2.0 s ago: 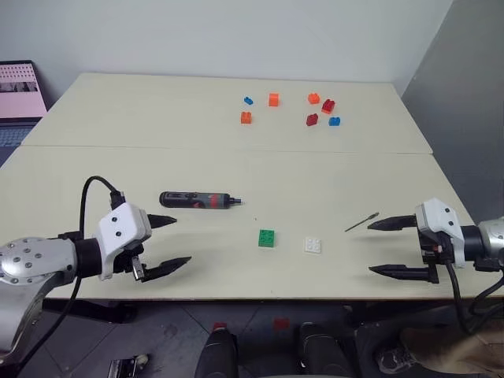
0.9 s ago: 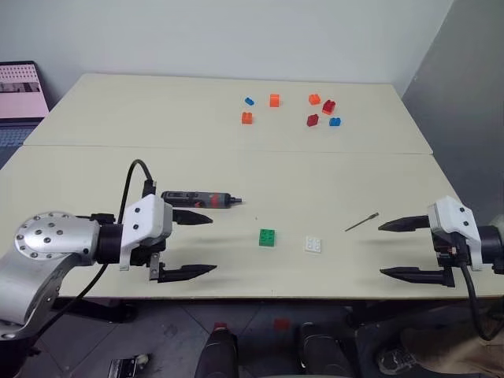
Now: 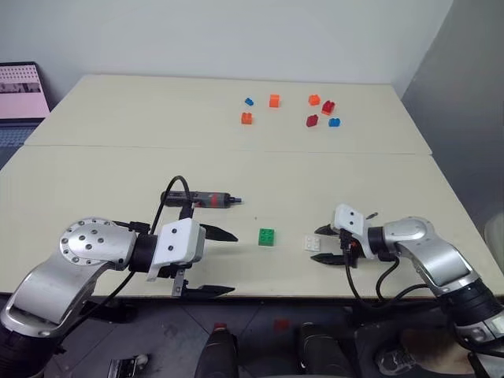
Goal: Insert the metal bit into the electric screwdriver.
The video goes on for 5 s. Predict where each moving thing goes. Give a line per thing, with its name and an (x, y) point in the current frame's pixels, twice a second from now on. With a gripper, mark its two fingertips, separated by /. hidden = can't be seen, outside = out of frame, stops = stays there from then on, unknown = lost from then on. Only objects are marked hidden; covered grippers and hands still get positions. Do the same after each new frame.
white toy brick: (313, 245) (309, 239) (381, 212) (407, 219) (413, 220) hidden (417, 221) (417, 221) hidden (417, 221) (417, 221)
green toy brick: (266, 238) (266, 238) (266, 238) (266, 238) (266, 238) (266, 238) (266, 238) (264, 236) (370, 207) (428, 225) (431, 228)
left gripper: (239, 240)/(235, 289) (249, 231)/(250, 279) (269, 214)/(273, 262) (280, 206)/(285, 255) (259, 202)/(267, 247) (218, 226)/(224, 268) (209, 232)/(213, 273) (217, 225)/(224, 267) (263, 209)/(271, 254) (280, 207)/(286, 254) (273, 204)/(280, 249)
right gripper: (314, 232)/(310, 258) (313, 233)/(309, 249) (392, 207)/(377, 217) (428, 212)/(405, 217) (409, 198)/(382, 214) (309, 209)/(297, 240) (265, 222)/(259, 251) (263, 228)/(258, 243) (376, 202)/(363, 214) (434, 220)/(421, 228) (440, 217)/(409, 220)

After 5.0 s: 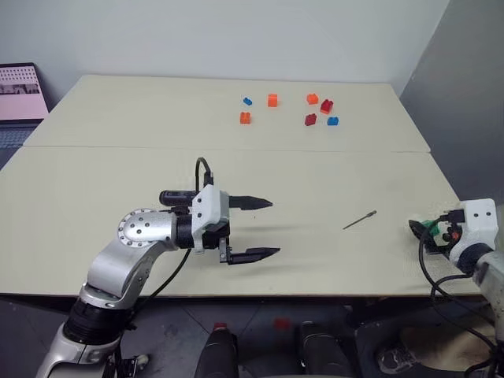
dark electric screwdriver: (199, 200) (199, 200) (199, 200) (200, 199) (201, 197) (210, 193) (250, 176) (264, 179) (264, 185) (259, 189) (261, 190)
left gripper: (273, 204)/(280, 249) (220, 188)/(230, 226) (199, 174)/(202, 209) (214, 177)/(214, 205) (220, 185)/(220, 207) (231, 184)/(231, 202) (265, 155)/(272, 172) (270, 151)/(282, 163) (265, 158)/(279, 169) (259, 164)/(273, 176) (260, 165)/(275, 178)
right gripper: (440, 217)/(409, 220) (354, 198)/(342, 236) (336, 210)/(328, 249) (331, 215)/(319, 254) (325, 217)/(313, 255) (324, 213)/(312, 252) (331, 195)/(318, 234) (329, 177)/(313, 215) (327, 174)/(312, 212) (327, 177)/(313, 215) (335, 178)/(325, 216)

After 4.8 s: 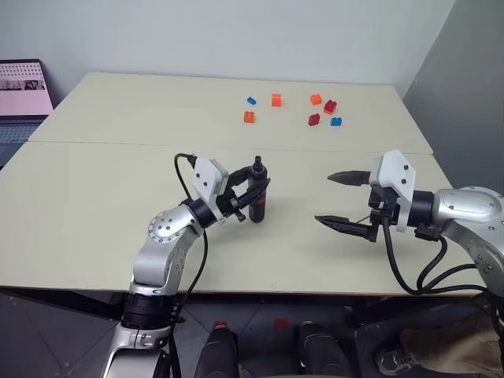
dark electric screwdriver: (257, 191) (267, 188) (280, 182) (287, 188) (285, 191) (282, 193) (277, 191) (274, 189) (272, 188) (270, 185) (263, 178)
thin metal bit: (362, 221) (362, 221) (362, 221) (362, 221) (357, 218) (352, 216) (332, 180) (311, 137) (300, 118) (292, 109) (280, 101)
left gripper: (257, 166)/(271, 179) (265, 163)/(281, 176) (278, 157)/(295, 170) (287, 164)/(302, 178) (284, 167)/(300, 180) (282, 170)/(297, 183) (275, 167)/(291, 179) (270, 165)/(287, 176) (268, 165)/(286, 174) (266, 161)/(283, 170) (260, 154)/(276, 162)
right gripper: (327, 178)/(314, 217) (348, 177)/(340, 216) (369, 187)/(373, 224) (354, 199)/(370, 231) (353, 204)/(363, 224) (352, 208)/(356, 216) (330, 180)/(331, 185) (310, 140)/(308, 145) (299, 122)/(296, 127) (291, 115)/(287, 119) (280, 106)/(276, 110)

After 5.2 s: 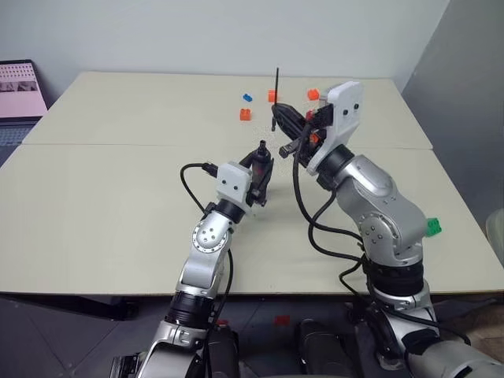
dark electric screwdriver: (261, 175) (261, 173) (261, 173) (261, 173) (261, 173) (261, 173) (261, 173) (260, 172) (253, 156) (239, 165) (239, 182)
thin metal bit: (276, 100) (261, 102) (262, 109) (264, 112) (263, 114) (265, 117) (264, 117) (265, 120) (276, 103) (289, 157) (294, 195)
left gripper: (257, 150)/(273, 158) (257, 149)/(273, 158) (257, 149)/(273, 158) (257, 149)/(273, 158) (257, 149)/(273, 158) (257, 149)/(273, 158) (257, 149)/(273, 158) (257, 149)/(273, 158) (254, 132)/(271, 144) (253, 156)/(256, 172) (260, 179)/(257, 195)
right gripper: (276, 105)/(272, 109) (262, 108)/(258, 111) (264, 112)/(260, 115) (265, 114)/(261, 117) (265, 119)/(260, 122) (266, 120)/(261, 124) (265, 121)/(261, 124) (270, 120)/(247, 130) (328, 104)/(298, 127) (355, 157)/(342, 196) (360, 181)/(352, 222)

